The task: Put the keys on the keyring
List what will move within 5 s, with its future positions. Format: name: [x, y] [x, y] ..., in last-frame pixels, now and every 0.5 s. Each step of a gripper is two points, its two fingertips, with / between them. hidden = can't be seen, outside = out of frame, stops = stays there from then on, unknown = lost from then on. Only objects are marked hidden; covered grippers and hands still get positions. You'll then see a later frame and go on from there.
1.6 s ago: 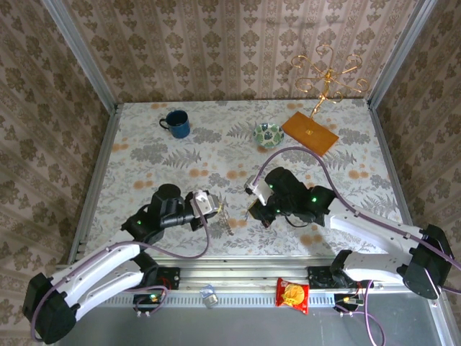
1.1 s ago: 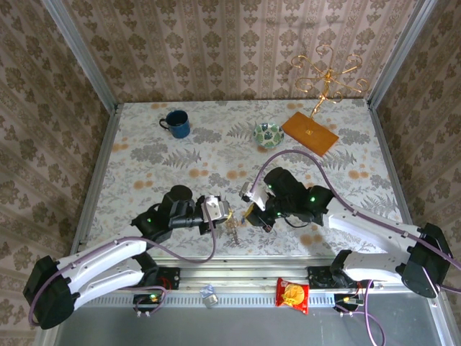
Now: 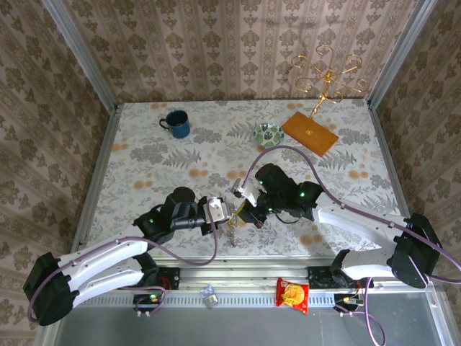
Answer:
robot's right gripper: [237, 215]/[237, 215] [236, 212]/[236, 211] [237, 210]/[237, 209] [239, 210]/[243, 204] [242, 215]/[244, 206] [235, 211]/[235, 208] [234, 209]/[234, 208] [234, 209]/[234, 209] [237, 211]/[237, 200] [239, 210]/[240, 202] [238, 209]/[238, 209]

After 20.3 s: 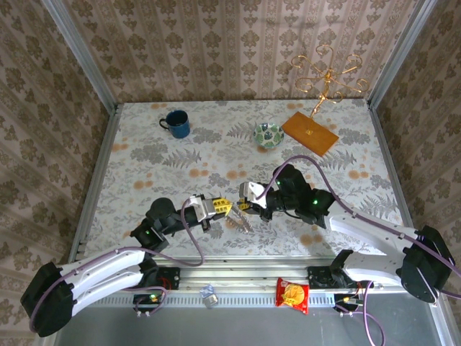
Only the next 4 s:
large metal keyring disc: [239, 218] [243, 213] [238, 212] [213, 213] [202, 206] [227, 201] [238, 203] stops
key with blue tag: [241, 213] [249, 207] [247, 206] [223, 206] [218, 199] [252, 200] [269, 206] stops
robot's left gripper: [231, 204]/[231, 204] [227, 194]/[233, 209] [189, 173]/[206, 185] [131, 182]/[153, 179] [126, 187]/[147, 183] [135, 186]/[157, 184] [139, 185]/[162, 184] [133, 178]/[162, 178] [136, 173]/[162, 173]
robot's right gripper: [239, 205]/[239, 205] [241, 204]/[241, 203] [245, 194]/[245, 194] [206, 201]/[207, 200] [219, 196]/[219, 195] [259, 200]/[259, 200] [284, 207]/[285, 194] [298, 174]/[322, 165] [301, 167]/[325, 164]

